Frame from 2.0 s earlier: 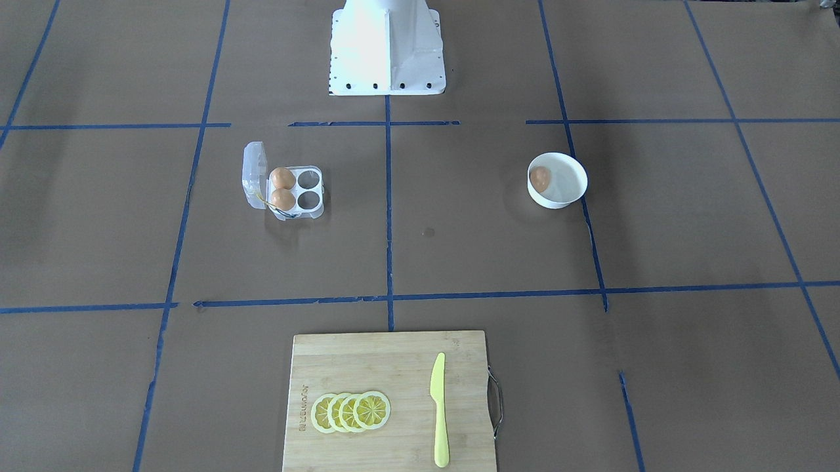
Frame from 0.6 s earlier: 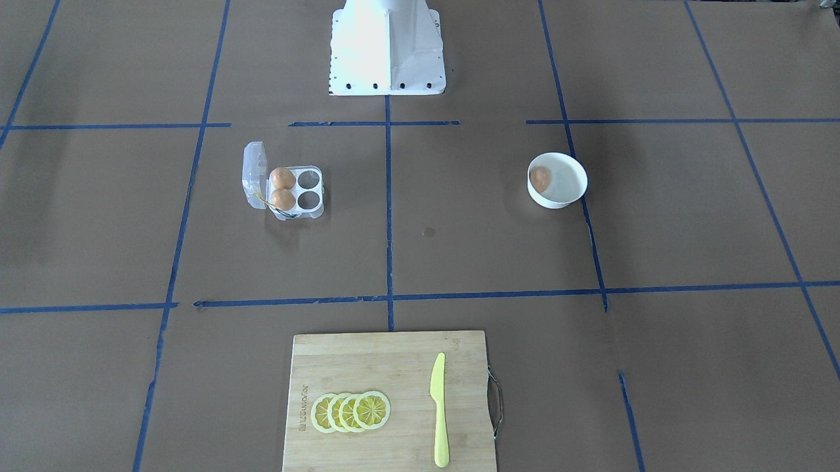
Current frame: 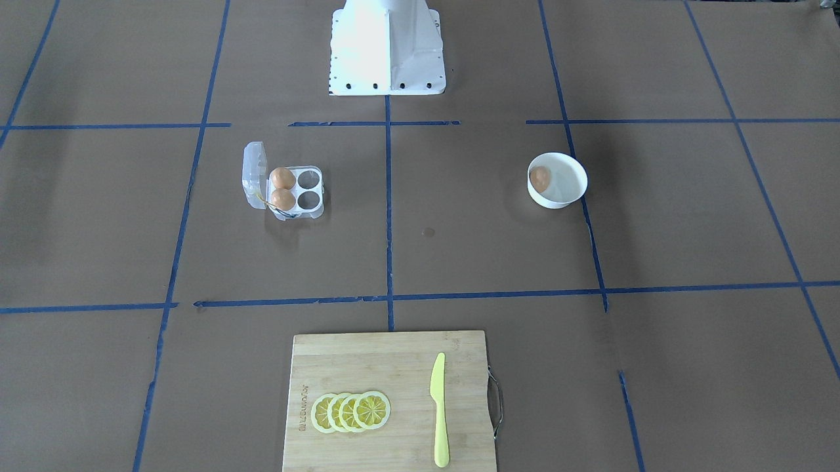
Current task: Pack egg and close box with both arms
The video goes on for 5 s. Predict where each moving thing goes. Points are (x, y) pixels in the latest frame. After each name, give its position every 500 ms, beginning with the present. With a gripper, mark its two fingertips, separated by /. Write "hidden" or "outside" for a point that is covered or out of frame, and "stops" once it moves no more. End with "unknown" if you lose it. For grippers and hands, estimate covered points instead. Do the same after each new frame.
robot's left gripper: outside outside/(830, 151) (782, 182)/(733, 159) (657, 180)/(623, 168) (603, 178)/(574, 171) (569, 177)/(543, 171) (560, 181)/(535, 174) (562, 184)/(537, 177) (561, 184)/(536, 177) stops

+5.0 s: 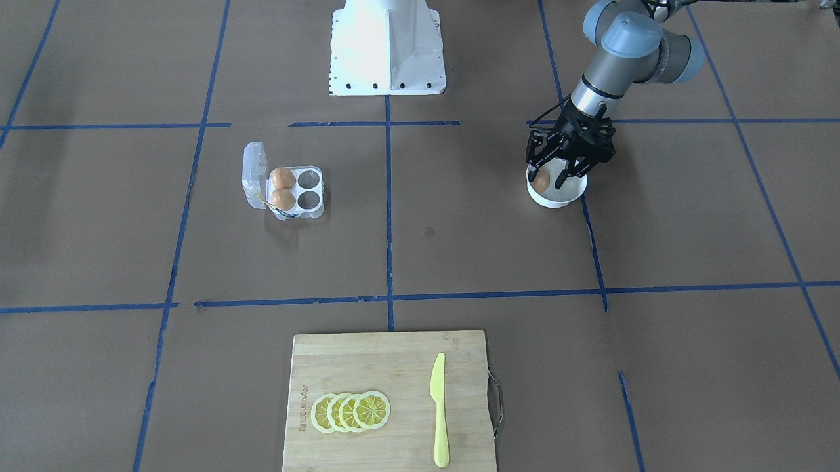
brown egg: (542, 180) (544, 181) (545, 182) (530, 184) (496, 188) (463, 193) (405, 181) (355, 172) (326, 170) (307, 169) (308, 173)
robot's left gripper: (555, 187)/(531, 180) (555, 188)/(532, 182) (555, 189)/(534, 184) (556, 188)/(536, 182) (543, 193)/(523, 185) (474, 203)/(454, 188) (416, 197)/(400, 178) (355, 184)/(341, 165) (322, 177)/(310, 160) (307, 178)/(295, 161) (300, 177)/(288, 160)

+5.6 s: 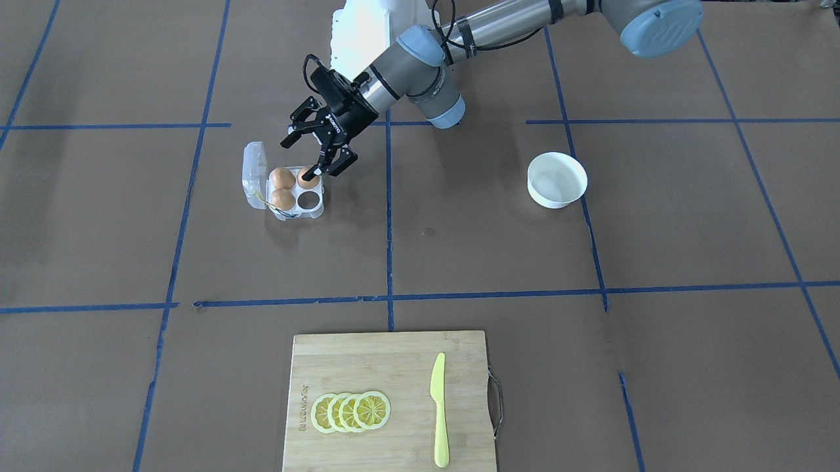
robot's left gripper: (303, 179)/(284, 148) (305, 173)/(285, 142) (326, 185)/(301, 148) (395, 191)/(364, 156) (551, 241)/(506, 209) (809, 262)/(738, 232) outside outside outside stops
robot's right gripper: outside outside outside outside outside outside outside outside outside (62, 170)/(31, 174) (151, 172)/(150, 172)

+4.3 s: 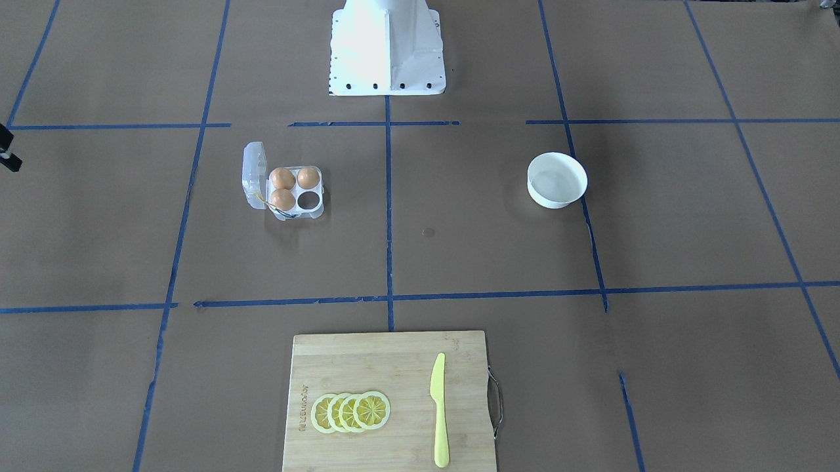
robot's right gripper: (23, 165)/outside (121, 172)/(113, 173) (221, 174)/(221, 174) (290, 178)/(290, 178) (285, 186)/(273, 188) (204, 205)/(158, 207) (30, 196)/outside outside outside outside outside

